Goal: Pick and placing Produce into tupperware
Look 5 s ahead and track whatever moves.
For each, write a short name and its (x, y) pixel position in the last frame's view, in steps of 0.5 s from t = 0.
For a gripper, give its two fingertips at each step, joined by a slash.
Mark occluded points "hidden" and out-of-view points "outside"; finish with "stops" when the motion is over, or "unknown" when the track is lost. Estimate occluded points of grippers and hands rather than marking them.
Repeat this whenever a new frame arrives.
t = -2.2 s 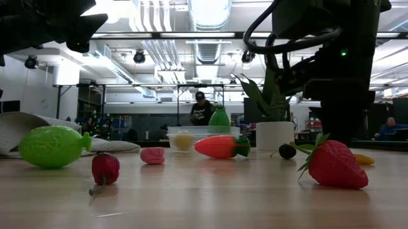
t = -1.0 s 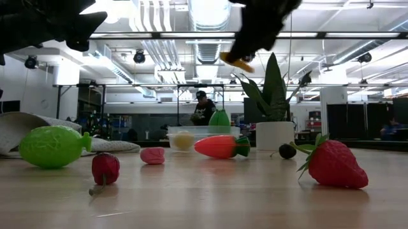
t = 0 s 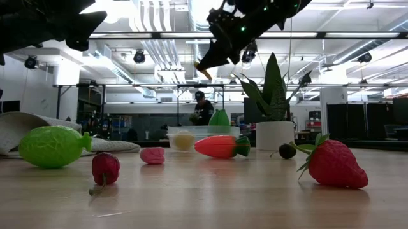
yellow toy baby corn: (203, 71) (196, 94) (196, 119) (198, 134) (198, 139) hidden hidden hidden hidden hidden hidden
robot's right gripper: (197, 70)/(197, 70) (186, 95)/(187, 95) (186, 129)/(186, 129) (188, 130)/(188, 130) (187, 130)/(188, 130) (185, 116)/(187, 116) (213, 12)/(213, 18) (276, 0)/(275, 6) (291, 76)/(292, 79) (287, 94)/(288, 98) (284, 136)/(286, 134)

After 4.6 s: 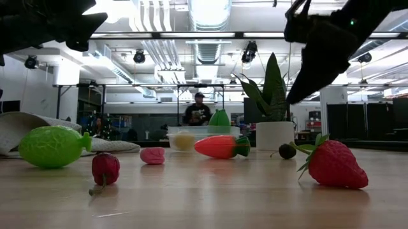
dark toy cherry: (287, 151) (287, 151) (287, 151) (287, 151) (287, 151) (257, 131) (220, 107) (194, 109) (192, 130) hidden hidden
robot's right gripper: (287, 102)/(289, 104) (286, 145)/(288, 142) (284, 159)/(286, 155) (281, 159)/(284, 155) (282, 158)/(284, 156) (236, 102)/(238, 102) (200, 74)/(202, 75) (190, 113)/(192, 112) (188, 126)/(190, 125) (187, 120)/(191, 119) (207, 36)/(208, 39)

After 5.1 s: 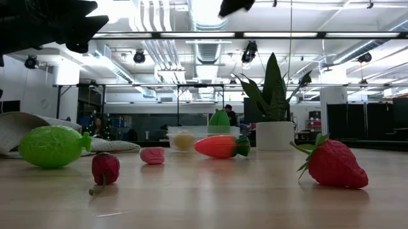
red toy strawberry: (333, 164) (333, 164) (333, 164) (333, 164) (333, 164) (333, 164) (333, 164) (333, 164) (333, 164) (338, 162) (334, 152)
robot's right gripper: (220, 14)/(219, 19) outside outside/(292, 5) (288, 69)/(286, 78) (299, 105)/(297, 114) (298, 105)/(295, 118) (301, 127)/(298, 137) (298, 147)/(297, 153) (294, 153)/(294, 160) (294, 158)/(295, 161) (295, 160)/(295, 160)

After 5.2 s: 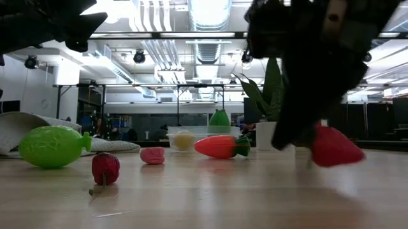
red toy strawberry: (331, 146) (243, 113) (194, 87) (188, 93) (183, 113) (189, 122) (186, 136) hidden hidden hidden hidden
robot's right gripper: (276, 147)/(276, 147) (208, 109)/(208, 109) (171, 78)/(171, 78) (176, 85)/(176, 85) (171, 110)/(171, 110) (179, 118)/(179, 118) (178, 118)/(181, 118) (169, 42)/(172, 44) (212, 26)/(210, 31) (220, 78)/(213, 85) (223, 135)/(218, 133)

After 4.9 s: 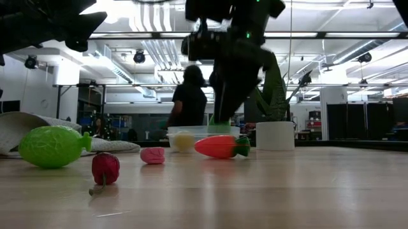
orange toy carrot: (222, 147) (222, 147) (222, 147) (222, 147) (213, 136) (183, 90) (185, 79) (194, 98) (199, 112) (200, 114) (204, 137)
robot's right gripper: (222, 122)/(217, 122) (223, 151)/(220, 147) (221, 159)/(219, 155) (220, 158)/(220, 156) (210, 146)/(211, 145) (164, 87)/(167, 90) (179, 83)/(182, 85) (189, 103)/(193, 104) (195, 119)/(199, 120) stops

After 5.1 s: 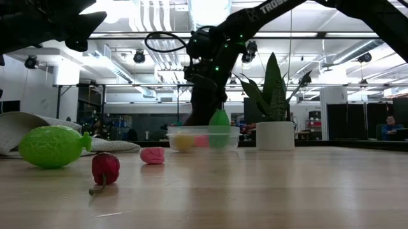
small pink toy food: (152, 155) (152, 155) (152, 155) (152, 155) (152, 155) (152, 155) (153, 155) (159, 137) (169, 103) (177, 98) (184, 103)
robot's right gripper: (195, 120)/(199, 121) (182, 98)/(187, 102) (158, 66)/(159, 74) (145, 106)/(144, 110) (145, 146)/(144, 146) (148, 165)/(148, 162) (158, 165)/(157, 164) (164, 140)/(164, 140) (168, 96)/(169, 96) (180, 104)/(181, 103) (186, 107)/(187, 107)

